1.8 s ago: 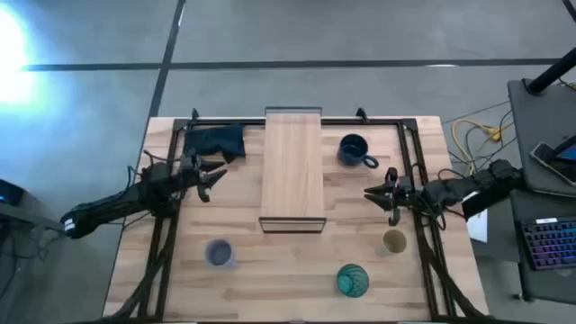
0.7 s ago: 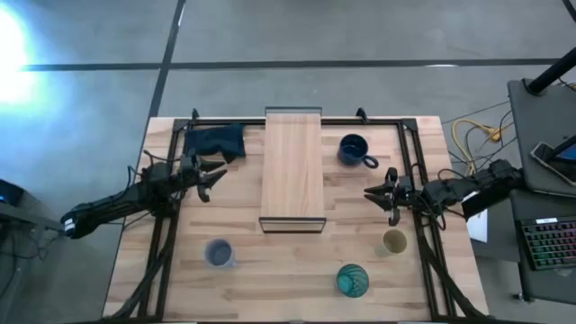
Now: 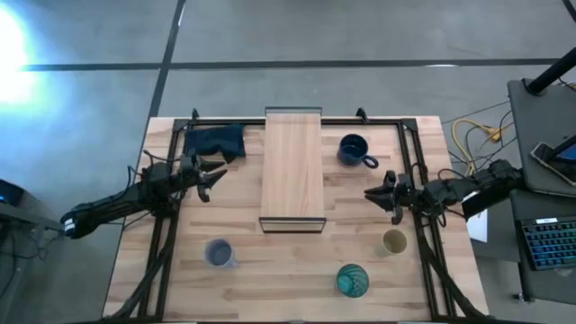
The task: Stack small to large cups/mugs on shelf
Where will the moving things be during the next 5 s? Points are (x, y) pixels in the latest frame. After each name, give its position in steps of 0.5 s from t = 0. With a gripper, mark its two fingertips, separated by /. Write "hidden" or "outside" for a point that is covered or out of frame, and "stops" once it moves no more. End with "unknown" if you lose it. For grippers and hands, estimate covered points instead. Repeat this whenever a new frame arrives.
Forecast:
robot's right gripper: (364, 197)/(363, 194) (370, 200)/(368, 200) (379, 177)/(376, 176) (374, 206)/(375, 202) (367, 244)/(369, 235) (363, 273)/(367, 258) (355, 275)/(360, 261) (351, 274)/(355, 258) (351, 269)/(355, 254) (352, 265)/(358, 252) (352, 264)/(357, 253)

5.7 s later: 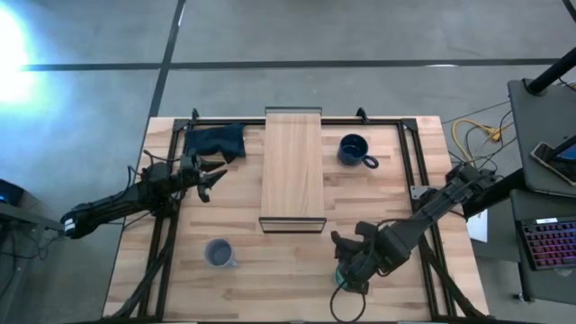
teal plastic tumbler: (351, 278) (336, 233) (321, 187) (311, 154) (307, 140) (304, 125) (305, 124) (307, 122) (305, 120) (304, 116) (298, 116)
robot's left gripper: (227, 166)/(229, 172) (227, 166)/(229, 172) (227, 166)/(229, 172) (227, 166)/(229, 172) (227, 167)/(229, 173) (227, 167)/(229, 173) (215, 153)/(213, 157) (199, 130)/(199, 132) (234, 115)/(238, 119) (256, 98)/(260, 102) (264, 108)/(266, 111)
robot's right gripper: (350, 261)/(350, 261) (352, 235)/(352, 235) (332, 176)/(332, 176) (319, 138)/(319, 138) (313, 115)/(313, 115) (314, 112)/(314, 112) (318, 115)/(318, 115) (318, 113)/(318, 113) (315, 112)/(316, 112) (313, 109)/(313, 109) (309, 108)/(309, 108)

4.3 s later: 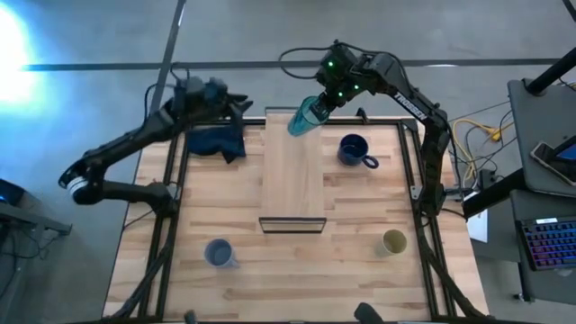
teal plastic tumbler: (306, 116) (300, 116) (297, 115) (299, 114) (300, 114) (301, 116) (301, 117) (298, 116) (294, 115) stops
robot's left gripper: (249, 98)/(253, 102) (261, 102)/(263, 106) (275, 118)/(276, 122) (281, 120)/(282, 124) (283, 123)/(285, 126) (284, 123)/(285, 126) (284, 123)/(286, 126) (285, 125)/(287, 128) (285, 126)/(286, 130) (284, 127)/(285, 131) (279, 120)/(281, 124)
robot's right gripper: (318, 107)/(318, 107) (307, 111)/(307, 111) (307, 107)/(307, 107) (308, 107)/(309, 107) (309, 106)/(309, 106) (310, 108)/(310, 107) (307, 110)/(310, 108) (303, 106)/(307, 104) (302, 104)/(305, 102) (303, 100)/(308, 97) (307, 87)/(312, 84)

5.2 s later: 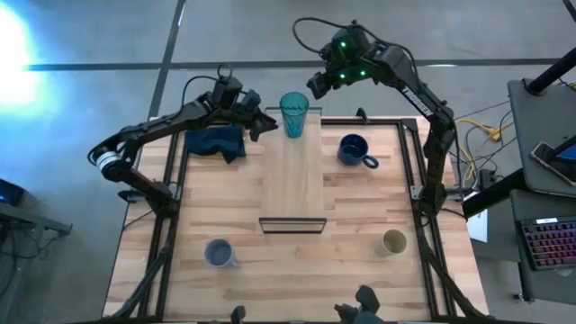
robot's left gripper: (276, 123)/(278, 127) (260, 120)/(261, 124) (238, 143)/(241, 146) (233, 153)/(234, 156) (237, 158)/(239, 161) stops
robot's right gripper: (308, 86)/(313, 82) (324, 92)/(329, 87) (348, 103)/(353, 98) (366, 121)/(372, 117) (390, 160)/(395, 156) (404, 202)/(409, 197) (411, 229)/(416, 223) (396, 239)/(403, 232) (399, 238)/(406, 232) (396, 240)/(404, 235) (398, 239)/(399, 238)

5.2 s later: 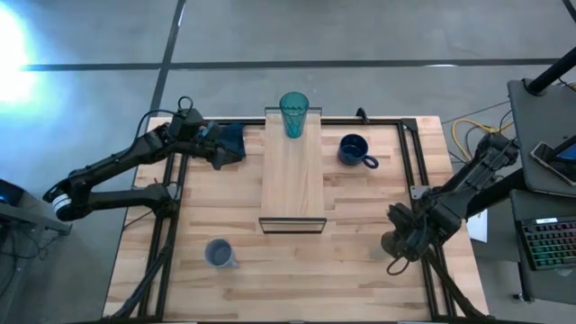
cream cup: (387, 246) (374, 210) (341, 172) (326, 163) (311, 154) (296, 145) stops
robot's left gripper: (240, 155)/(242, 158) (240, 156)/(242, 158) (240, 156)/(242, 158) (240, 155)/(242, 157) (252, 148)/(253, 150) (267, 152)/(269, 154) (278, 146)/(280, 148) (279, 146)/(281, 149) (285, 153)/(287, 155) stops
robot's right gripper: (396, 237)/(396, 236) (384, 199)/(384, 199) (348, 162)/(348, 162) (316, 146)/(316, 146) (306, 136)/(306, 136) (308, 134)/(308, 134) (307, 136)/(307, 136) (306, 133)/(306, 133) (303, 134)/(303, 134) (302, 135)/(304, 133) (303, 133)/(306, 130)

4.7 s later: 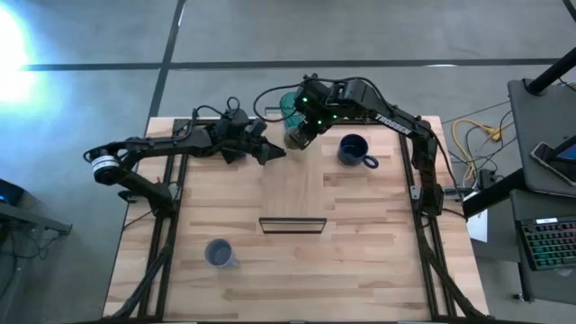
robot's left gripper: (285, 151)/(286, 153) (285, 152)/(286, 154) (285, 152)/(286, 154) (285, 152)/(286, 154) (285, 154)/(287, 156) (285, 154)/(287, 156) (285, 154)/(286, 156) (285, 154)/(286, 156) (282, 152)/(284, 154) (277, 156)/(279, 159) (262, 152)/(264, 155)
robot's right gripper: (301, 135)/(304, 132) (305, 133)/(309, 130) (301, 135)/(304, 132) (299, 133)/(303, 129) (301, 129)/(304, 126) (326, 130)/(329, 127) (316, 148)/(316, 148) (309, 147)/(309, 147) (308, 147)/(308, 147) (313, 147)/(313, 147) (344, 146)/(345, 145)

